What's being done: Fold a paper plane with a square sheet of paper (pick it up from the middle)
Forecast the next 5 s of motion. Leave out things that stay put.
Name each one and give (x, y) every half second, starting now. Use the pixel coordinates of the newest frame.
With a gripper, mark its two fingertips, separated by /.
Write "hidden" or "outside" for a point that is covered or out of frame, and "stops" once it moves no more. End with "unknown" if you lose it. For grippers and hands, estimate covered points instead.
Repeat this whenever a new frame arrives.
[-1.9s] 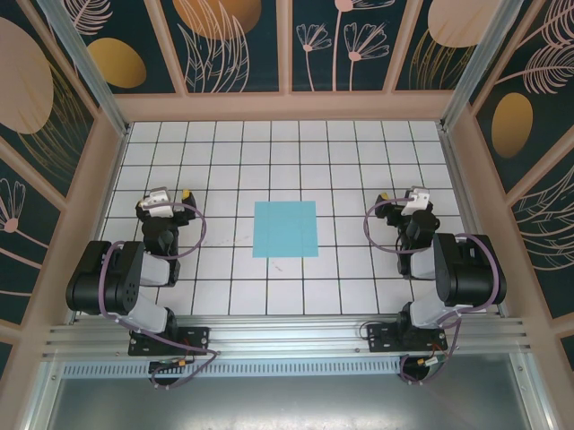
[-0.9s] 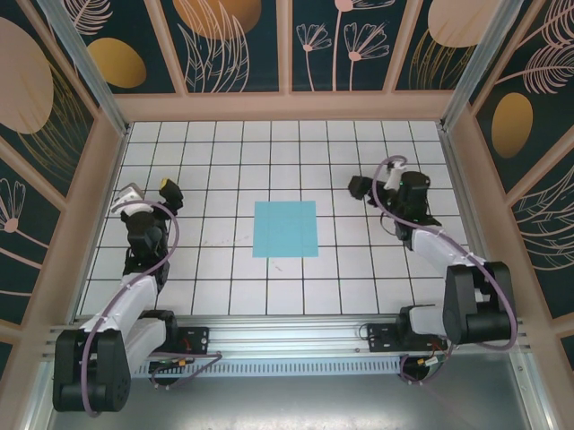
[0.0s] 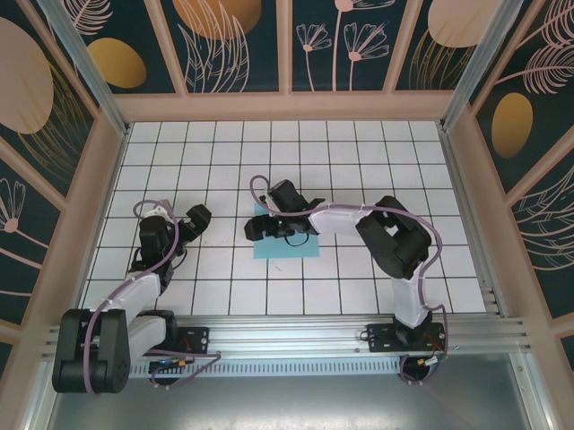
light blue paper sheet: (286, 230) (302, 236) (302, 236) (302, 236) (301, 236) (301, 225) (310, 228) (317, 231) (319, 233) stops
robot's left gripper: (189, 224)/(206, 209) (205, 231)/(223, 218) (215, 234)/(233, 223) (215, 235)/(234, 223) (216, 235)/(235, 223) (217, 232)/(235, 220) (229, 225)/(247, 214) (266, 220)/(284, 214) (285, 224)/(297, 219) stops
robot's right gripper: (249, 234)/(270, 231) (276, 242)/(299, 235) (290, 235)/(316, 227) (288, 241)/(314, 233) (289, 240)/(310, 233) (288, 223)/(299, 221) (310, 223)/(319, 228) (321, 228)/(337, 233) (324, 231)/(340, 234) (323, 235)/(334, 237) (323, 240)/(332, 246)

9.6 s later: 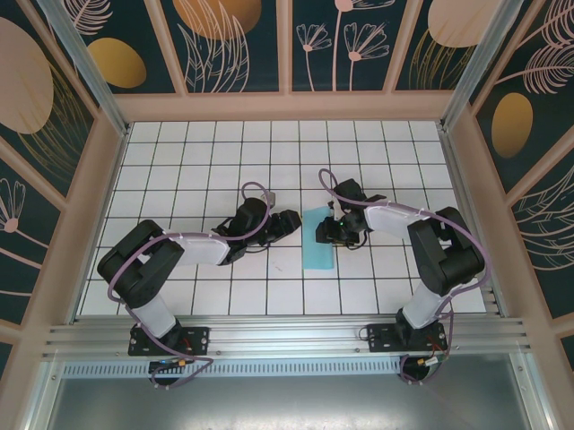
robot's left gripper: (291, 226)/(301, 220) (297, 227)/(302, 224) (307, 230)/(308, 229) stops
robot's right gripper: (320, 241)/(333, 242) (320, 241)/(333, 242) (320, 241)/(333, 242) (320, 241)/(333, 242) (319, 240)/(333, 242) (326, 224)/(334, 226) (322, 234)/(325, 235) (326, 241)/(329, 242) (324, 246)/(327, 247) (325, 250)/(328, 251) (327, 261)/(330, 262)

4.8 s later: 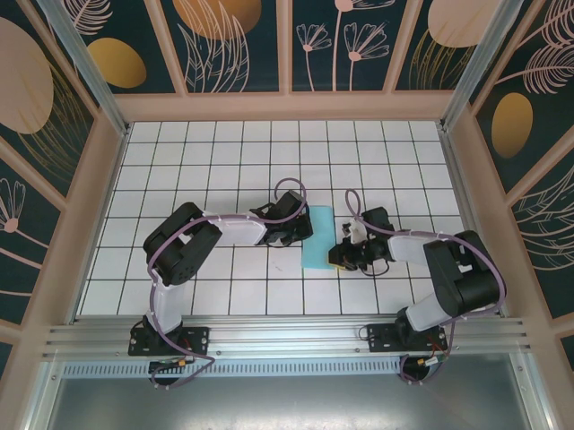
robot's right gripper: (327, 261)/(329, 263) (325, 261)/(328, 262) (327, 254)/(330, 255) (325, 243)/(328, 245) (326, 230)/(329, 232) (325, 224)/(328, 226) (325, 222)/(328, 224) (324, 211)/(327, 213) (326, 207)/(329, 209) (328, 208)/(331, 210) (326, 203)/(330, 205)

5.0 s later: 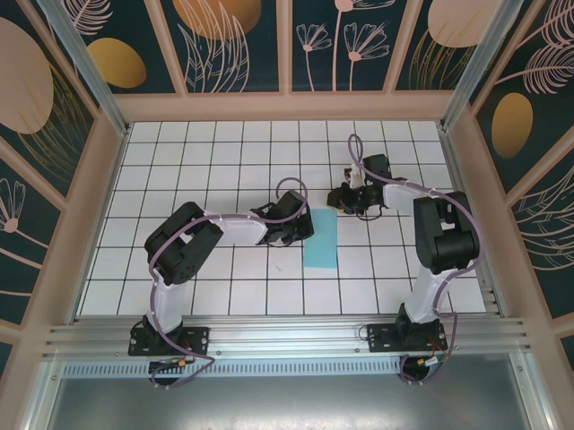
robot's right gripper: (326, 204)/(330, 205) (329, 216)/(333, 218) (328, 214)/(331, 216) (330, 231)/(334, 233) (331, 244)/(335, 246) (327, 258)/(331, 260) (325, 260)/(329, 261) (329, 239)/(334, 240) (329, 225)/(333, 227) (327, 208)/(331, 210) (328, 207)/(331, 209)

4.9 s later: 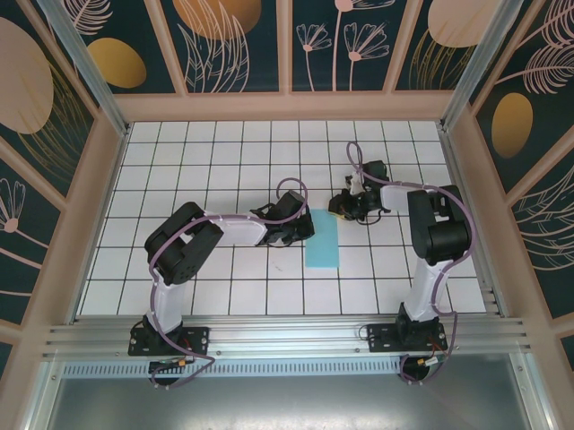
robot's left gripper: (310, 232)/(310, 231) (310, 232)/(310, 231) (302, 235)/(306, 234) (292, 234)/(302, 230) (295, 237)/(305, 233) (297, 239)/(308, 235) (301, 240)/(312, 236) (301, 240)/(312, 236) (301, 240)/(312, 236) (304, 240)/(313, 237) (306, 237)/(315, 232)
robot's right gripper: (328, 210)/(332, 212) (328, 207)/(331, 210) (333, 203)/(339, 206) (325, 241)/(333, 244) stops

